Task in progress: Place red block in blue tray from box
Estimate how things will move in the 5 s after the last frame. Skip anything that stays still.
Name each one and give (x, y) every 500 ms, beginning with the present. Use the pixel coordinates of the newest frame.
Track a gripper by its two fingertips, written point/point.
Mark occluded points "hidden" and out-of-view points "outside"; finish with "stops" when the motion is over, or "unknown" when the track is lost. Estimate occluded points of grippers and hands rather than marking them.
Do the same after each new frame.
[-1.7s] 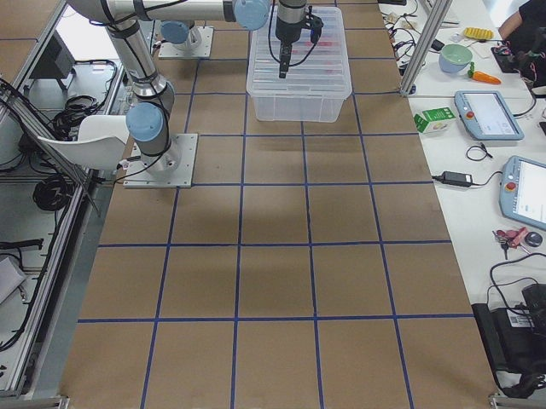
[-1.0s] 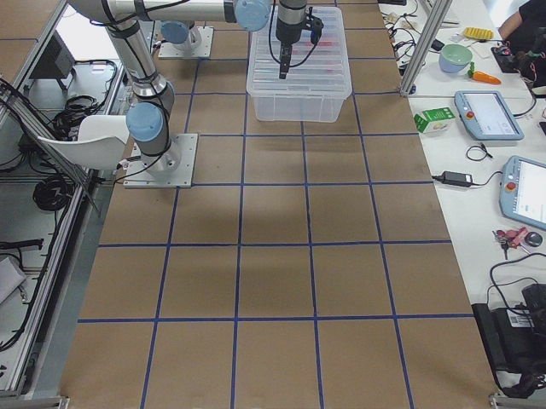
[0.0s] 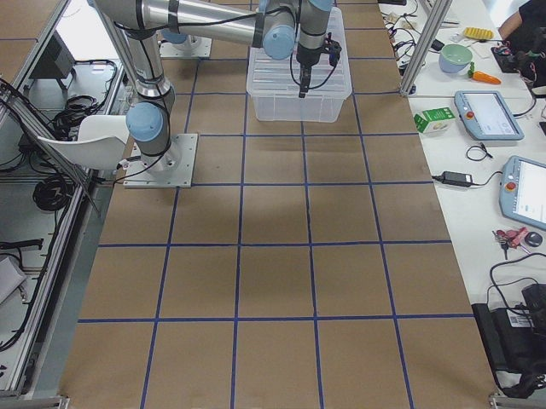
clear plastic box lid: (299, 49) (299, 49) (299, 49) (299, 49) (299, 51) (300, 57) (300, 64) (300, 70) (300, 74) stops
robot's right gripper: (302, 79)/(301, 96) (307, 88)/(307, 105) (308, 91)/(308, 108) (308, 93)/(308, 110) (308, 95)/(310, 113) (311, 105)/(313, 123) (312, 113)/(315, 132) (312, 121)/(315, 141) (311, 126)/(315, 146) (311, 128)/(315, 148) (307, 116)/(312, 136)

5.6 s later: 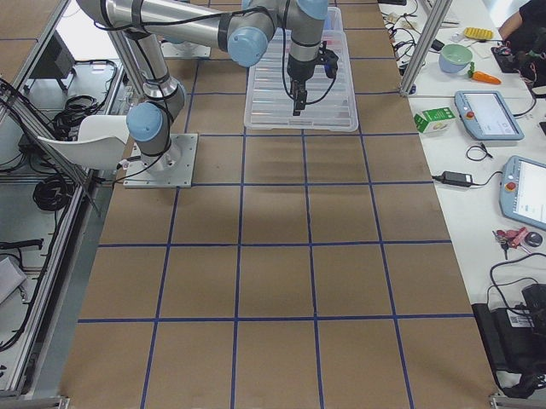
robot's left gripper: outside (291, 2)/(291, 13) (293, 18)/(292, 29) (292, 24)/(291, 35) (290, 27)/(289, 38) (288, 32)/(287, 43) (288, 35)/(287, 45) (287, 39)/(286, 49) (288, 44)/(287, 52) (291, 42)/(291, 46) (297, 18)/(297, 22)

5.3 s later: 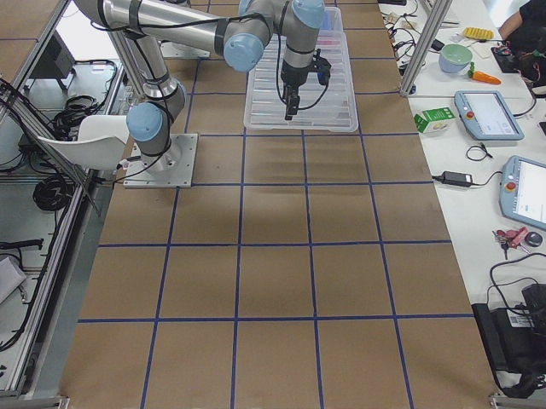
robot's left gripper: (300, 2)/(300, 5) outside outside (295, 12)/(295, 15) (297, 9)/(296, 14) outside outside outside outside outside outside
robot's right gripper: (286, 100)/(288, 119) (286, 100)/(288, 120) (286, 100)/(288, 120) (286, 100)/(288, 120) (286, 100)/(288, 120) (286, 100)/(288, 120) (288, 104)/(291, 123) (296, 123)/(297, 143) (298, 134)/(299, 154) stops

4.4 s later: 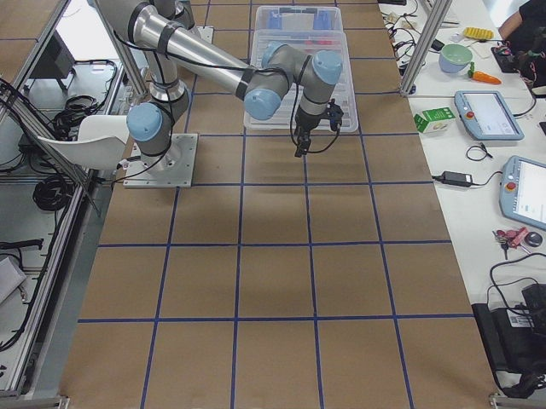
clear plastic box lid: (300, 77) (300, 77) (301, 73) (301, 68) (301, 62) (301, 56) (301, 50) stops
robot's right gripper: (297, 135)/(298, 156) (298, 136)/(298, 156) (300, 133)/(301, 153) (301, 127)/(301, 146) (302, 116)/(301, 135) (301, 107)/(301, 124) (301, 101)/(300, 117) (302, 98)/(301, 115) (298, 78)/(297, 95) (290, 62)/(288, 80) (288, 60)/(286, 77)

